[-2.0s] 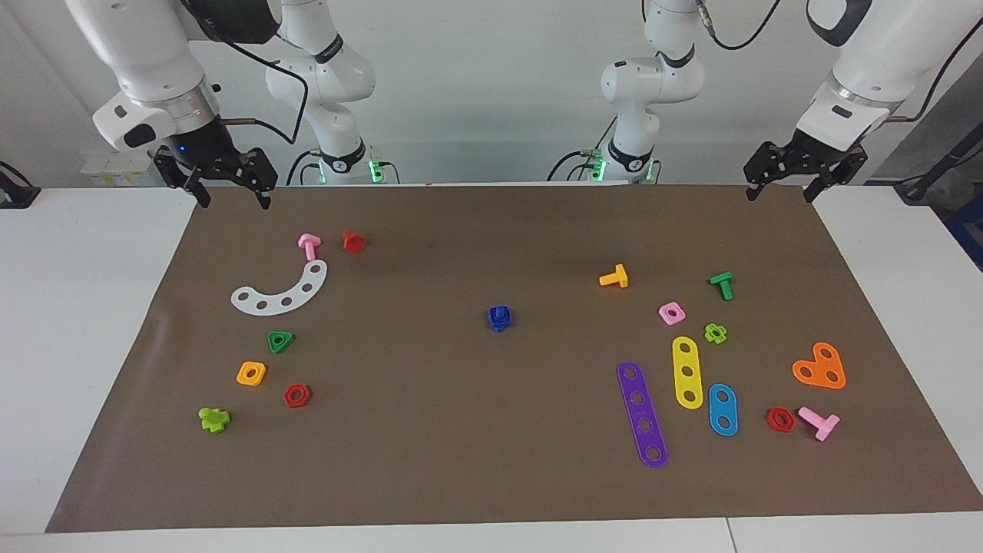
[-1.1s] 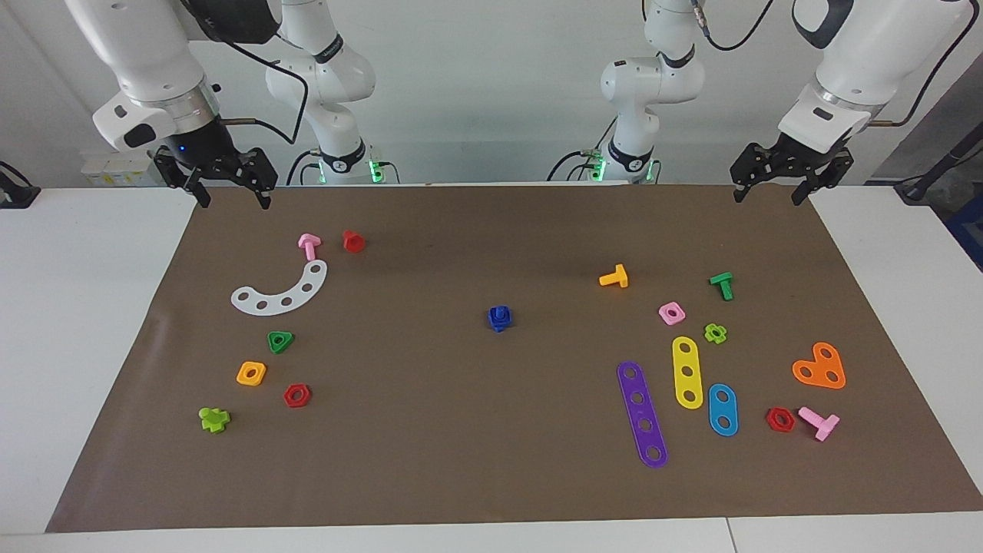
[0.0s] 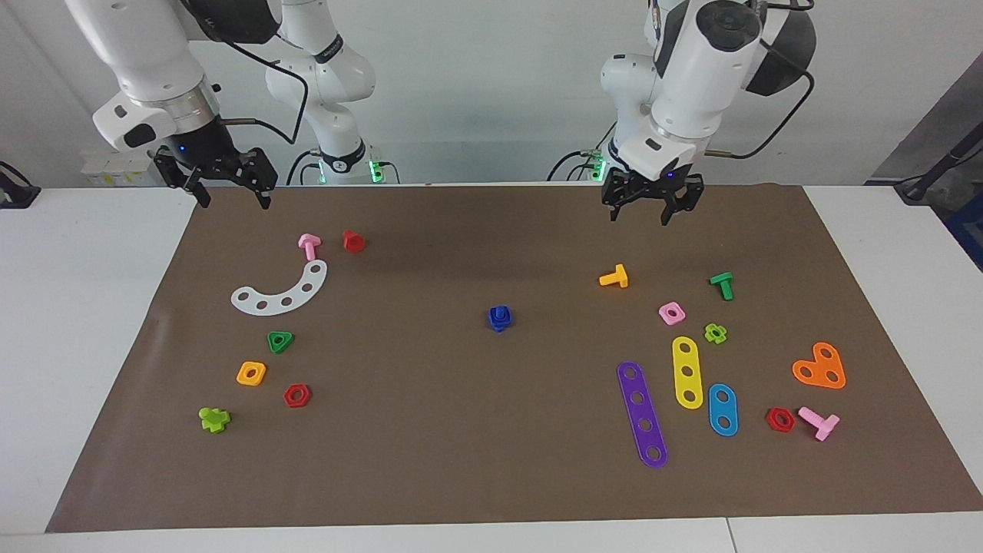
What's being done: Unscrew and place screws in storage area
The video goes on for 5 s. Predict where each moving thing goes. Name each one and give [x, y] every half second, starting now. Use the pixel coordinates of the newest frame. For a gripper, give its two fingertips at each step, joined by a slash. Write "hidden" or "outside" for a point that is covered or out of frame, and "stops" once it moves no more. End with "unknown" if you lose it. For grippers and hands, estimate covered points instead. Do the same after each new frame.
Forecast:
robot's left gripper: [611, 218]/[658, 222] [529, 255]/[572, 256] [498, 279]/[536, 278] [490, 308]/[525, 305] [486, 321]/[519, 319] [485, 324]/[518, 322] [484, 322]/[516, 320] stops

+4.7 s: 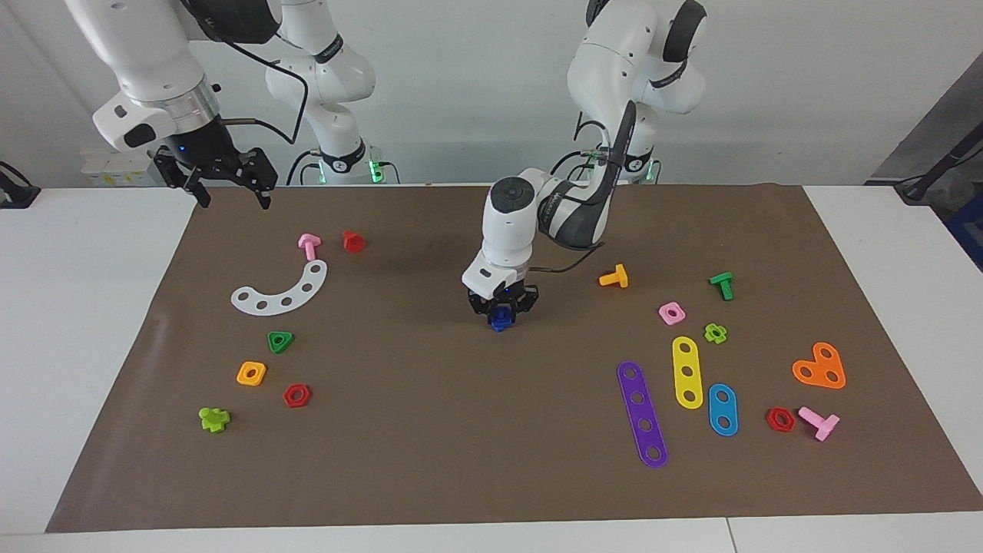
blue square nut: [501, 315] [502, 315] [503, 312] [504, 308] [507, 305] [537, 311] [572, 317] [606, 323] [631, 327] stops
robot's left gripper: [488, 320]/[510, 319] [490, 320]/[510, 319] [492, 318]/[512, 317] [491, 315]/[512, 314] [493, 310]/[514, 308] [530, 318]/[552, 317] [609, 330]/[631, 333] [615, 324]/[647, 330] [678, 290]/[725, 293] [749, 232]/[798, 231] [730, 210]/[781, 212]
robot's right gripper: [209, 204]/[265, 205] [209, 204]/[265, 205] [209, 204]/[265, 205] [209, 204]/[265, 205] [209, 204]/[265, 205] [209, 204]/[265, 205] [246, 211]/[301, 211] [391, 268]/[441, 270] [476, 305]/[520, 305] [492, 316]/[528, 315] [492, 317]/[515, 317]

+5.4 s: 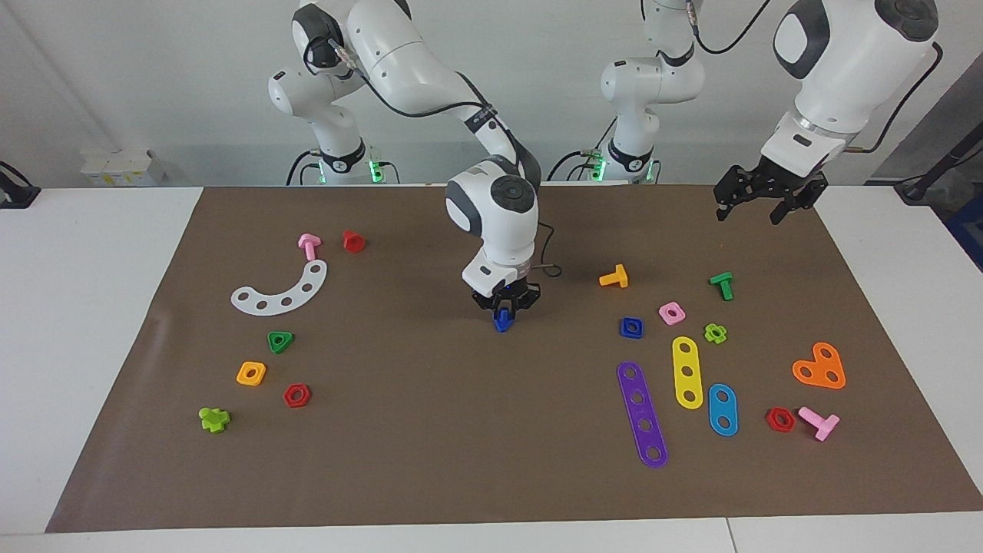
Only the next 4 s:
blue triangle-head screw: [504, 320] [499, 320] [449, 320] [354, 324] [309, 333] [313, 338] [321, 344] stops
robot's left gripper: [721, 217]/[771, 220] [721, 218]/[771, 220] [727, 218]/[777, 219] [732, 215]/[782, 216] [756, 191]/[810, 190] [758, 200]/[812, 199] [754, 204]/[806, 203] [764, 212]/[817, 211] [764, 213]/[817, 212]
robot's right gripper: [495, 317]/[512, 317] [499, 320]/[508, 320] [448, 317]/[457, 318] [336, 320]/[346, 321] [297, 329]/[306, 329] [311, 335]/[320, 335] [292, 338]/[327, 338] [236, 278]/[287, 280] [188, 192]/[243, 198]

